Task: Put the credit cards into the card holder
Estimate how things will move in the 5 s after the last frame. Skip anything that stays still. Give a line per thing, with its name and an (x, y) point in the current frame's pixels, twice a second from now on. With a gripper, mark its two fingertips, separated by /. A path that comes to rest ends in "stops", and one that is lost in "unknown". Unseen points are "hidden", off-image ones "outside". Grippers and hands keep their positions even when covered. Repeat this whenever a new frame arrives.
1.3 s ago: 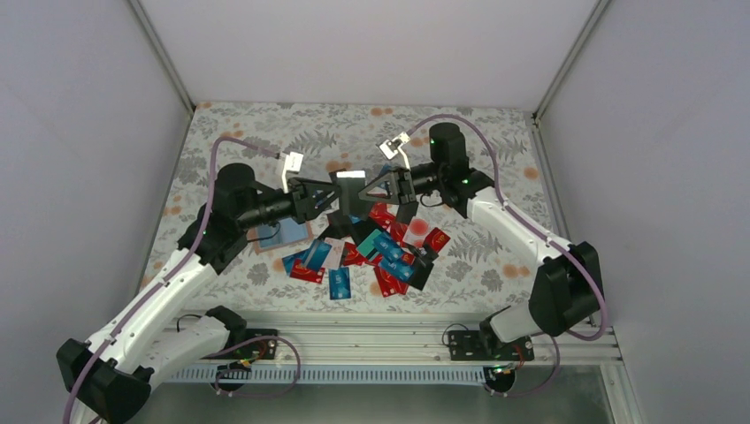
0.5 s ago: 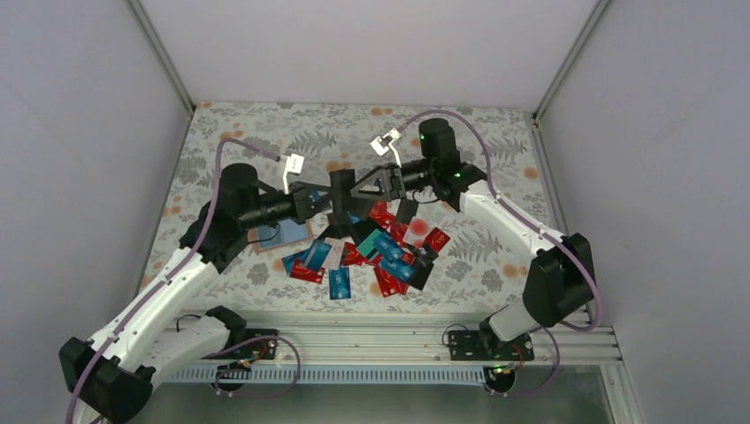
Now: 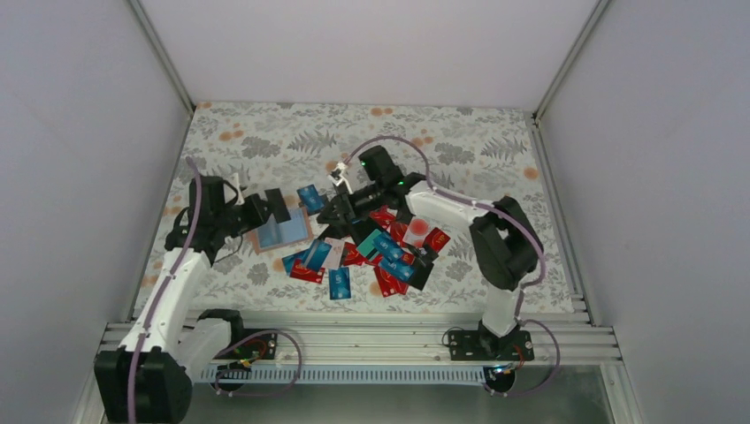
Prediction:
black card: (277, 205) (273, 211) (269, 217) (267, 223) (270, 225) (274, 228) (277, 229) (279, 231) stops
robot's left gripper: (273, 206)/(273, 206) (260, 221)/(260, 221) (260, 222)/(261, 222) (262, 224)/(262, 224) (267, 228)/(267, 228) (269, 229)/(270, 229) (272, 229)/(272, 229) (273, 232)/(274, 232) stops
robot's right gripper: (318, 221)/(323, 219) (299, 220)/(303, 219) (298, 226)/(301, 226) (303, 228)/(306, 228) (304, 228)/(307, 228) (305, 228)/(308, 228) (305, 228)/(308, 228) (305, 228)/(308, 228) (306, 228)/(309, 228) (311, 215)/(315, 215) (312, 218)/(314, 219)

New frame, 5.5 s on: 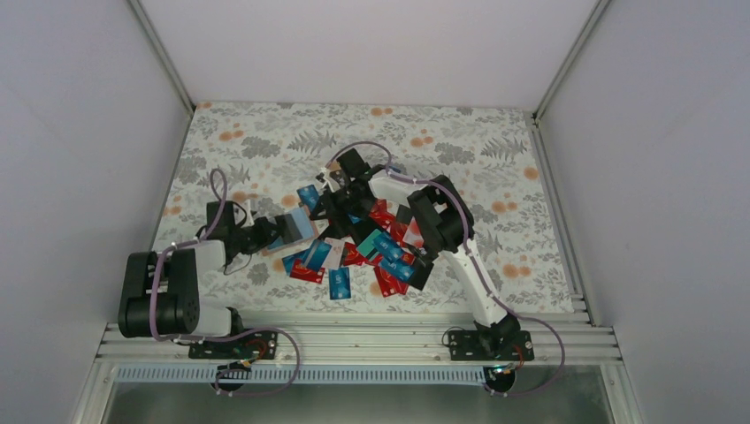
robot's right gripper: (311, 219)/(313, 219) (311, 219)/(313, 219) (311, 219)/(313, 219) (312, 220)/(314, 220) (313, 220)/(316, 220) (312, 218)/(316, 217) (306, 222)/(311, 222) (306, 228)/(311, 228) stops

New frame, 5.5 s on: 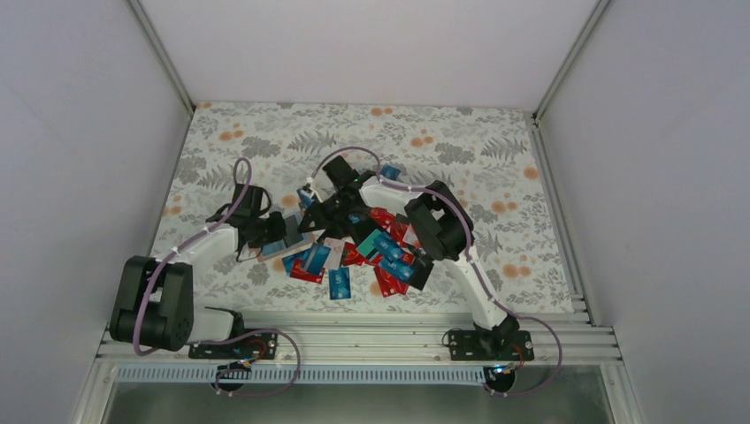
robot's left gripper: (283, 230)/(283, 230) (279, 238)/(280, 238) (267, 218)/(267, 218) (253, 215)/(254, 214) (273, 217)/(277, 216) (320, 246)/(327, 246) (357, 250)/(367, 250) (370, 253)/(383, 252) (378, 251)/(390, 248) (371, 257)/(385, 253) (380, 253)/(392, 248)
robot's right gripper: (299, 232)/(304, 231) (293, 229)/(297, 229) (278, 229)/(282, 228) (261, 243)/(265, 242) (302, 221)/(308, 219) (368, 261)/(378, 260) (391, 244)/(400, 244) stops

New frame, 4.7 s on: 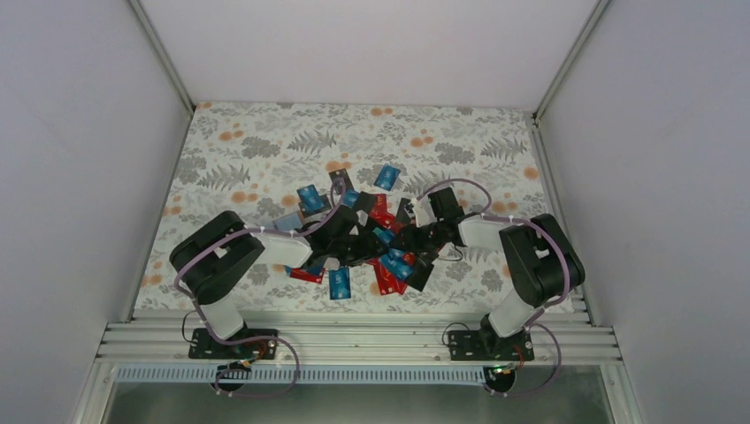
black card: (418, 274) (418, 276) (418, 278) (416, 280) (416, 280) (415, 282) (412, 288) (406, 295) (402, 300) stops
blue card: (396, 267) (395, 268) (394, 269) (393, 270) (392, 270) (390, 272) (384, 277) (375, 282) (368, 285) stops
red card: (386, 279) (386, 279) (385, 281) (383, 282) (383, 282) (381, 286) (374, 290) (362, 292) (354, 294) stops
red card: (400, 276) (399, 278) (398, 280) (396, 282) (396, 282) (395, 285) (389, 290) (380, 295) (373, 299) stops
robot's left gripper: (375, 256)/(388, 251) (382, 252)/(395, 247) (382, 253)/(395, 248) (372, 253)/(386, 250) (380, 251)/(394, 248) (372, 253)/(387, 249) (366, 255)/(381, 251) (363, 257)/(378, 255) (385, 254)/(399, 258) (403, 269)/(415, 275) (404, 280)/(414, 286)
robot's right gripper: (391, 244)/(398, 245) (391, 246)/(397, 247) (390, 250)/(396, 250) (394, 241)/(401, 242) (392, 248)/(399, 248) (388, 249)/(393, 250) (381, 265)/(385, 266) (383, 258)/(390, 258) (400, 294)/(412, 298) (407, 312)/(423, 320) (405, 314)/(420, 323)

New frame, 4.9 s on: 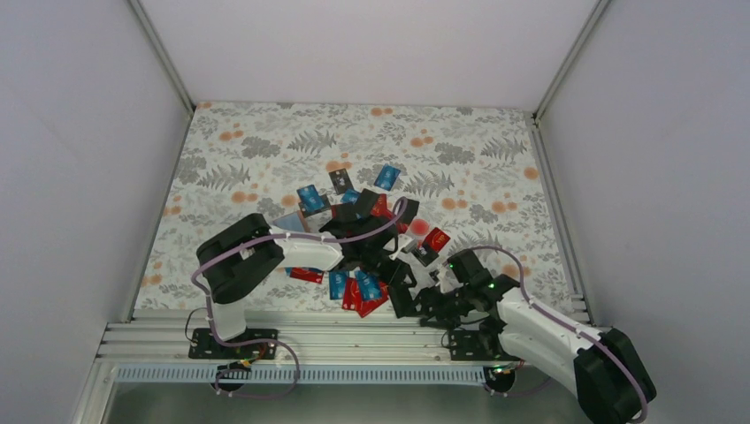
robot's right gripper: (405, 314)/(421, 324) (403, 312)/(417, 322) (401, 309)/(412, 318) (399, 297)/(408, 304) (403, 305)/(415, 313) (402, 309)/(415, 317) (400, 310)/(414, 319) (400, 312)/(413, 320) (403, 313)/(411, 318) (404, 310)/(408, 313) (396, 303)/(407, 309)

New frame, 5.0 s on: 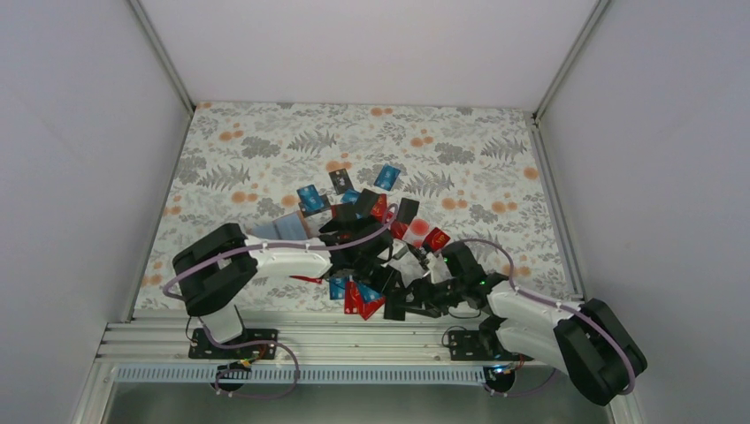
black card: (395, 303) (398, 305) (398, 303) (399, 303) (399, 301) (399, 289) (391, 258) (374, 199) (360, 161) (353, 167) (347, 173)
robot's left gripper: (392, 284)/(403, 291) (395, 288)/(406, 294) (396, 288)/(407, 294) (396, 287)/(407, 293) (397, 288)/(408, 294) (396, 288)/(407, 293) (371, 236)/(386, 241) (319, 192)/(333, 194) (323, 176)/(330, 183) (334, 170)/(336, 176) (340, 175)/(341, 178)
robot's right gripper: (396, 303)/(407, 309) (398, 309)/(411, 314) (403, 318)/(417, 323) (399, 315)/(410, 323) (398, 312)/(405, 319) (403, 312)/(404, 312) (396, 273)/(397, 273) (376, 199)/(377, 199) (367, 175)/(367, 174) (363, 181)/(363, 181) (356, 185)/(355, 185)

